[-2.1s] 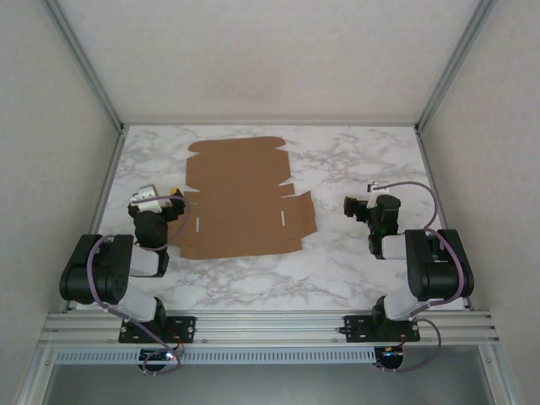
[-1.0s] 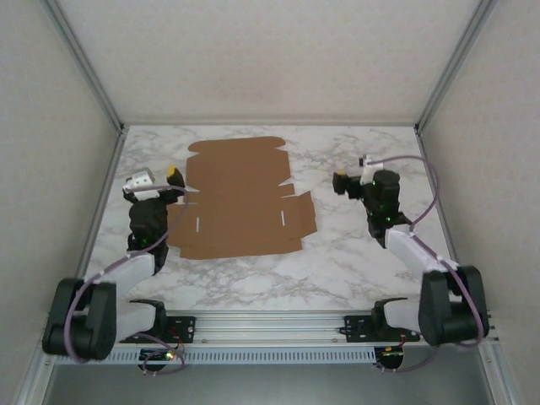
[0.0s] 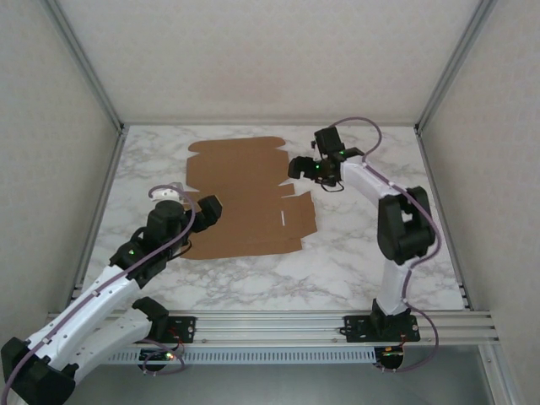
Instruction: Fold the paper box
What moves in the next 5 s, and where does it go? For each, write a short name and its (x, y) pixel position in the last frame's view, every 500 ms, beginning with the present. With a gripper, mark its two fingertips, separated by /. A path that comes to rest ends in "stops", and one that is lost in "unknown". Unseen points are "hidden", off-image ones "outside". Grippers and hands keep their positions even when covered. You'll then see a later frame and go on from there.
brown cardboard box blank: (241, 201) (241, 201) (242, 197) (271, 182) (269, 182) (269, 183) (265, 186) (264, 188) (267, 189) (263, 192) (259, 196)
robot's left gripper: (187, 210)/(213, 199) (193, 214)/(217, 206) (198, 212)/(221, 205) (194, 208)/(218, 198) (191, 195)/(217, 184) (200, 201)/(225, 192) (201, 206)/(227, 195) (189, 202)/(213, 188) (224, 207)/(231, 202) (247, 205)/(247, 205) (238, 185)/(239, 185)
robot's right gripper: (294, 173)/(318, 179) (298, 189)/(312, 196) (305, 203)/(307, 204) (293, 219)/(306, 229) (276, 212)/(296, 217) (331, 177)/(331, 177) (329, 206)/(329, 206) (278, 194)/(292, 195) (307, 176)/(309, 176) (318, 185)/(318, 185) (308, 214)/(308, 214)

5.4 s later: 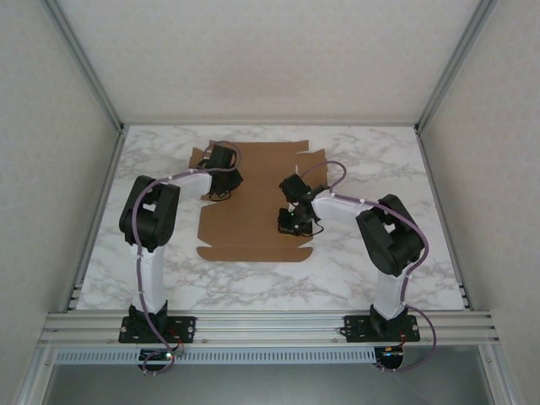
robot's left gripper: (235, 183)/(235, 183) (232, 177)/(244, 170) (231, 209)/(244, 202) (226, 215)/(239, 208) (221, 209)/(234, 200) (228, 160)/(239, 144) (242, 147)/(251, 126) (242, 148)/(248, 133) (245, 146)/(249, 136) (229, 152)/(236, 130) (228, 146)/(234, 125)
robot's right gripper: (284, 232)/(285, 233) (267, 210)/(281, 212) (307, 140)/(331, 148) (318, 167)/(332, 174) (319, 177)/(320, 178) (317, 172)/(317, 172) (315, 165)/(315, 165) (314, 169)/(314, 169) (316, 169)/(316, 169) (319, 169)/(319, 169) (319, 167)/(319, 167)

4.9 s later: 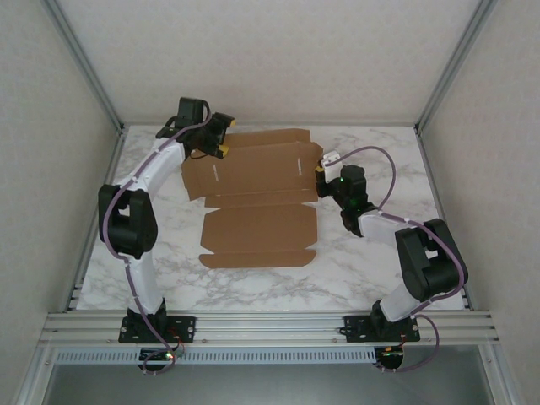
brown cardboard box blank: (256, 195) (259, 194) (261, 197) (251, 202) (246, 205) (247, 204) (249, 206) (250, 208) (252, 209) (252, 204) (253, 202)
robot's left gripper: (228, 146)/(233, 125) (232, 151)/(237, 133) (235, 146)/(237, 141) (235, 147)/(235, 146) (237, 149)/(237, 149) (236, 146)/(236, 145) (232, 151)/(232, 151) (229, 167)/(229, 167) (230, 170)/(230, 170) (234, 160)/(234, 159) (234, 159)/(234, 158)
robot's right gripper: (319, 167)/(319, 167) (321, 164)/(322, 164) (322, 164)/(324, 163) (313, 170)/(328, 166) (293, 179)/(293, 179) (259, 218)/(259, 218) (262, 210)/(262, 210) (265, 209)/(265, 209) (264, 217)/(268, 215) (276, 179)/(283, 177) (295, 167)/(307, 174)

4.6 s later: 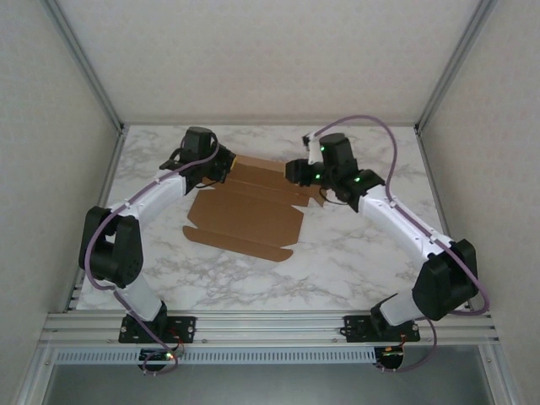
robot's right gripper: (287, 169)/(295, 169) (294, 167)/(306, 175) (295, 162)/(304, 172) (296, 165)/(305, 174) (288, 163)/(295, 173) (288, 160)/(290, 164) (283, 154)/(286, 160) (300, 156)/(310, 163) (302, 190)/(304, 191) (302, 184)/(314, 188) (296, 181)/(306, 185)

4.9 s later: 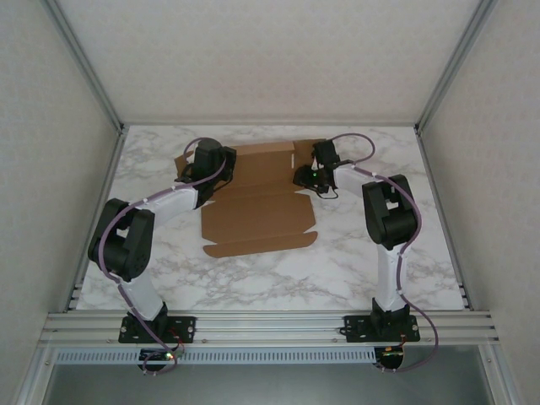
brown cardboard box blank: (254, 194) (252, 195) (252, 199) (252, 204) (252, 208) (251, 215) (244, 207) stops
robot's left gripper: (233, 154)/(233, 153) (231, 153)/(231, 152) (232, 153)/(232, 153) (231, 153)/(231, 153) (233, 159)/(233, 159) stops
robot's right gripper: (297, 181)/(308, 185) (289, 179)/(296, 183) (286, 180)/(293, 184) (278, 182)/(287, 186) (283, 175)/(292, 177) (347, 158)/(356, 162) (346, 168)/(355, 172) (329, 171)/(338, 170) (311, 183)/(318, 180) (295, 193)/(304, 187) (294, 188)/(305, 179)

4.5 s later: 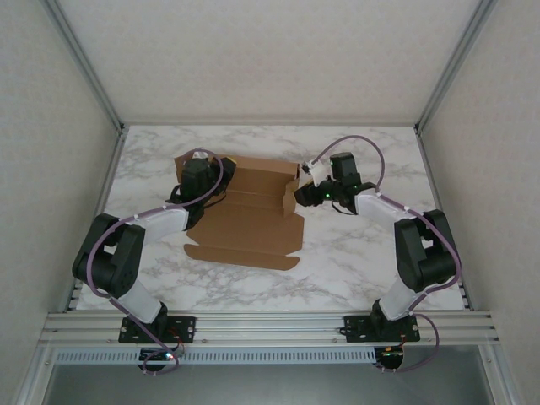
brown cardboard box blank: (242, 208) (244, 206) (245, 205) (248, 204) (252, 202) (254, 201) stops
robot's left gripper: (234, 162)/(234, 162) (233, 162)/(234, 162) (236, 163)/(236, 163) (236, 162)/(236, 161) (239, 163)/(239, 162) (239, 162)/(239, 162) (242, 164)/(242, 164) (243, 163)/(243, 163) (245, 158)/(245, 157) stops
robot's right gripper: (295, 193)/(304, 187) (294, 188)/(305, 179) (289, 185)/(301, 176) (291, 178)/(300, 173) (297, 170)/(302, 168) (299, 167)/(304, 166) (294, 184)/(318, 179) (303, 168)/(323, 164) (300, 181)/(314, 178) (300, 172)/(308, 170) (298, 173)/(308, 171)

